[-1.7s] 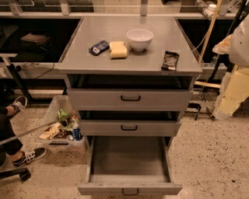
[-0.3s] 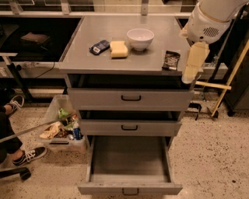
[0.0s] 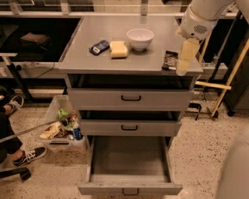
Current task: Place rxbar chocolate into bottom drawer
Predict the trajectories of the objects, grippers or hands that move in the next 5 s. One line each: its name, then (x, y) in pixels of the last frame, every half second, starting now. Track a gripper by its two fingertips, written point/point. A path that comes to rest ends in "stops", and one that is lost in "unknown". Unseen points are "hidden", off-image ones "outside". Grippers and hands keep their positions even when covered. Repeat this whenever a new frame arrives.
black chocolate rxbar: (170, 61) (170, 61) (170, 61) (170, 61) (170, 61) (170, 61) (170, 61) (169, 62) (167, 55) (165, 42) (173, 39)
robot gripper with yellow fingers: (180, 74)/(177, 33) (182, 69)/(182, 34) (178, 69)/(180, 36) (172, 71)/(174, 39) (165, 73)/(168, 41) (164, 75)/(168, 44) (163, 73)/(166, 49) (162, 72)/(163, 55) (161, 59)/(161, 49) (161, 39)/(159, 35) (170, 31)/(168, 27)

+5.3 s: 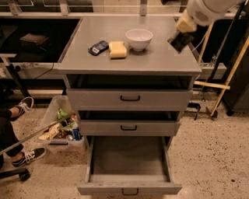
black chocolate rxbar: (181, 41) (183, 51) (185, 61) (183, 73) (182, 86) (180, 100) (178, 116) (172, 120) (164, 126) (158, 131) (157, 135)
robot gripper with yellow fingers: (179, 32)/(177, 27) (181, 43)/(178, 38) (182, 54)/(180, 49) (180, 69)/(177, 65) (177, 84)/(174, 80) (174, 100)/(173, 96) (174, 116)/(172, 113) (170, 119)/(168, 116) (163, 125)/(161, 122) (157, 131)/(156, 127) (156, 134)/(155, 131)

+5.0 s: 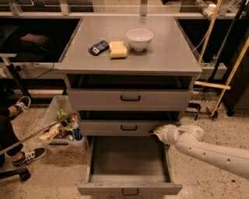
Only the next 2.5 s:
black chocolate rxbar: (157, 135) (156, 147) (154, 159) (155, 159) stops
robot gripper with yellow fingers: (156, 134)/(155, 131) (154, 147)/(153, 144) (152, 160)/(151, 157) (153, 160)/(152, 157) stops

